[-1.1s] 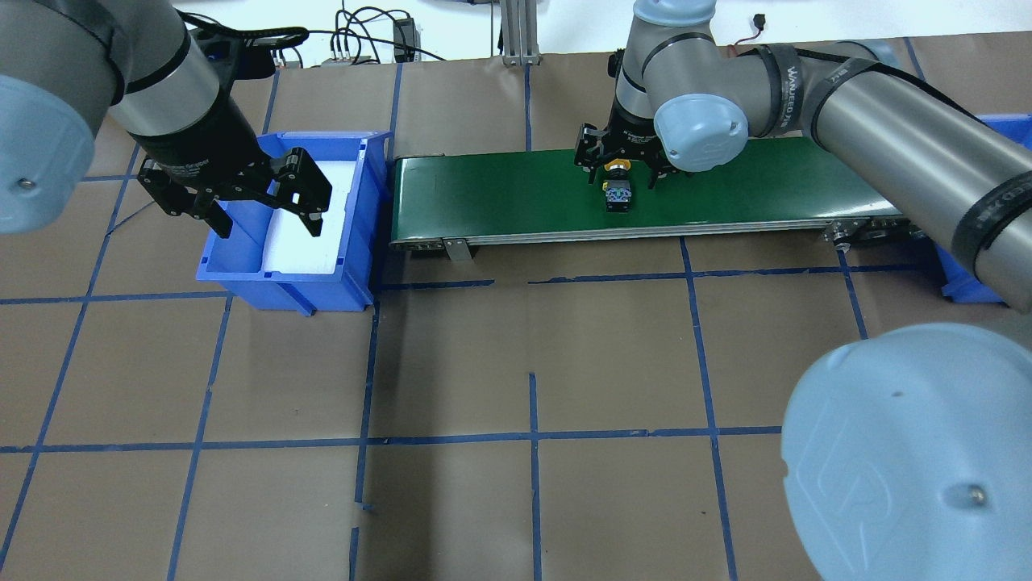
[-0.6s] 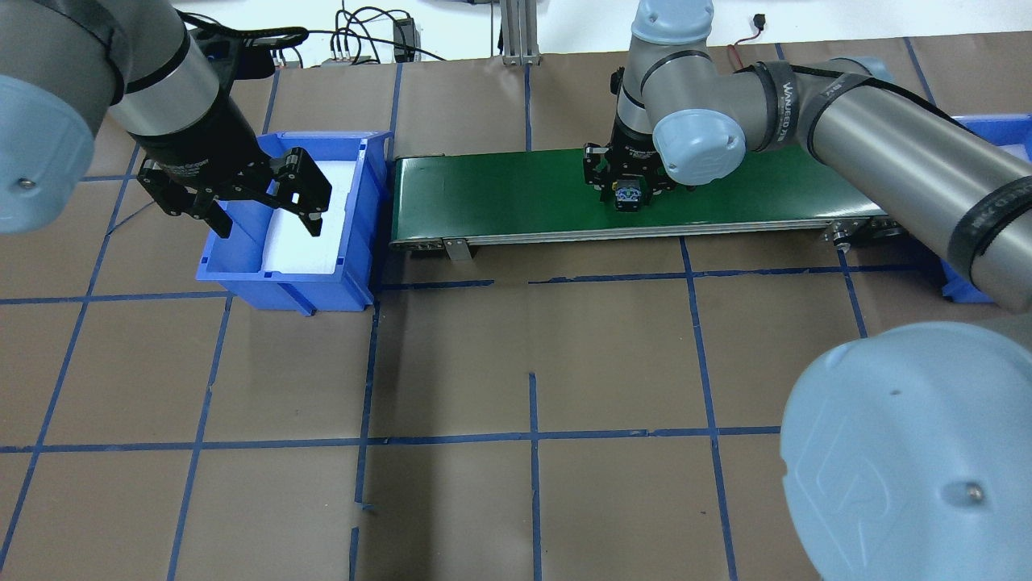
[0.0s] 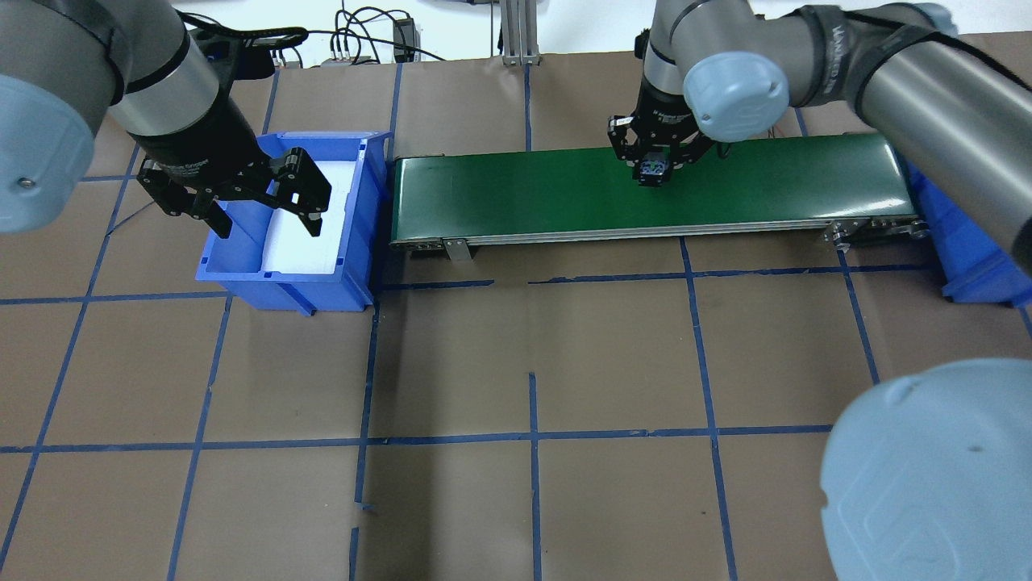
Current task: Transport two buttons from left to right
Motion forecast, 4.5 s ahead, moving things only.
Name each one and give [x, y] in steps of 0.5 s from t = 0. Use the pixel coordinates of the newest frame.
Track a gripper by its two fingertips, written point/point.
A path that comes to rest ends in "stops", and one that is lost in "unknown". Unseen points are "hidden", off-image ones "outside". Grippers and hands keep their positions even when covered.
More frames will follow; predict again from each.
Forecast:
black push button with yellow cap: [653, 165] [836, 148] [1019, 131] [1027, 122] [1012, 129] [999, 139] [995, 142] [988, 160] stops
robot's right gripper: [643, 174]/[670, 176] [857, 139]/[889, 137] [1020, 156]/outside [1030, 141]/outside [1011, 150]/outside [997, 158]/[1021, 151] [994, 161]/[1019, 153] [984, 167]/[1029, 152] [1021, 135]/outside [989, 137]/outside

